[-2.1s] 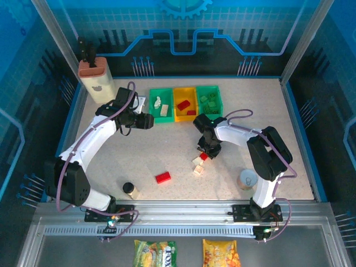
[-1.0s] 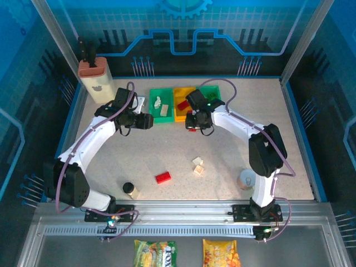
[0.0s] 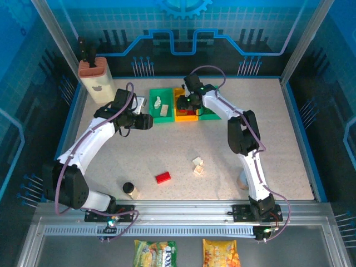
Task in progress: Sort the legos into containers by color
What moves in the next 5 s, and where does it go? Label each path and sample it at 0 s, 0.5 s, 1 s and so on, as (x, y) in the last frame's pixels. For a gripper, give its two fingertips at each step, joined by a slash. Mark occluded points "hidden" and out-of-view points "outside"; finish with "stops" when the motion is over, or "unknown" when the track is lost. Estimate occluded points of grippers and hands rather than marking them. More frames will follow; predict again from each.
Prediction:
robot's left gripper: (140, 121)/(150, 123) (140, 121)/(150, 123) (142, 122)/(152, 123) (155, 138)/(164, 140) (157, 162)/(168, 164) (157, 171)/(169, 173) (161, 178)/(172, 181) (160, 184)/(169, 188) (162, 184)/(168, 187) (168, 177)/(174, 179) (171, 154)/(177, 155)
robot's right gripper: (179, 107)/(186, 107) (179, 107)/(188, 107) (184, 110)/(193, 110) (191, 118)/(199, 117) (195, 118)/(203, 118) (195, 121)/(203, 121) (196, 123)/(204, 123) (196, 123)/(204, 123) (197, 124)/(205, 124) (199, 123)/(207, 123) (209, 126)/(218, 126)

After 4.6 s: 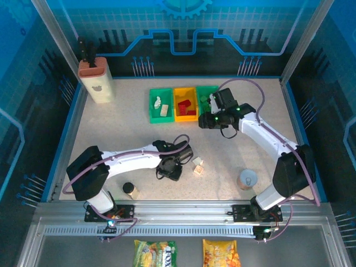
robot's left gripper: (169, 174)/(175, 176) (172, 147)/(178, 148) (179, 120)/(185, 120) (185, 105)/(191, 105) (187, 105)/(193, 104) (187, 105)/(194, 104) (185, 101)/(192, 100) (190, 129)/(198, 130) (194, 147)/(202, 151) (194, 153)/(202, 160) (197, 154)/(205, 162)
robot's right gripper: (201, 123)/(209, 123) (211, 127)/(220, 127) (216, 130)/(225, 130) (218, 131)/(227, 131) (219, 133)/(229, 134) (220, 133)/(230, 134) (220, 134)/(229, 134) (221, 137)/(230, 137) (232, 134)/(241, 135) (236, 134)/(246, 135) (236, 134)/(246, 136)

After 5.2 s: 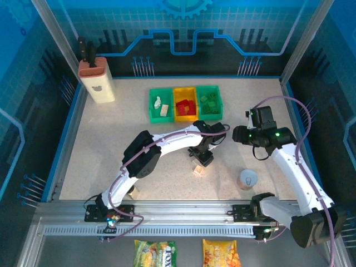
white lego brick: (198, 161) (198, 161) (198, 161) (197, 161) (187, 153) (169, 136) (164, 119) (164, 103) (164, 96) (166, 100) (167, 101)
robot's left gripper: (196, 155)/(203, 163) (195, 157)/(202, 164) (195, 158)/(202, 164) (196, 157)/(201, 162) (187, 151)/(192, 155) (166, 133)/(172, 135) (158, 108)/(164, 108) (160, 97)/(166, 97) (161, 91)/(166, 91) (161, 95)/(168, 94) (162, 96)/(169, 95)

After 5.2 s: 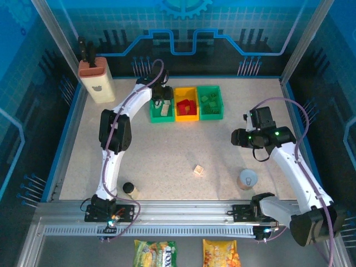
white lego brick: (199, 170) (199, 170) (199, 170) (199, 170) (198, 170) (196, 168) (192, 166) (177, 149) (169, 125) hidden hidden
robot's left gripper: (162, 97)/(170, 96) (154, 111)/(162, 111) (143, 119)/(152, 119) (131, 123)/(141, 125) stops
robot's right gripper: (234, 138)/(244, 140) (218, 145)/(228, 145) (203, 159)/(214, 162) (195, 166)/(207, 171) (193, 168)/(203, 172) (193, 167)/(200, 170) (190, 163)/(196, 165) (175, 147)/(181, 147) (166, 122)/(171, 122) (159, 107)/(164, 107) (155, 110)/(163, 110)

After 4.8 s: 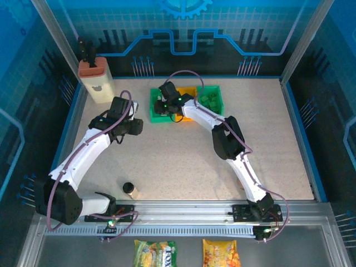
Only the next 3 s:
robot's left gripper: (129, 124)/(139, 125) (127, 123)/(138, 125) (119, 124)/(138, 124) (109, 128)/(129, 124) (108, 130)/(128, 127) (114, 127)/(132, 126) (115, 125)/(133, 125)
robot's right gripper: (157, 109)/(162, 109) (156, 110)/(165, 110) (183, 102)/(202, 100) (231, 113)/(251, 114) (238, 124)/(257, 125) (232, 125)/(251, 124) (231, 123)/(250, 121)

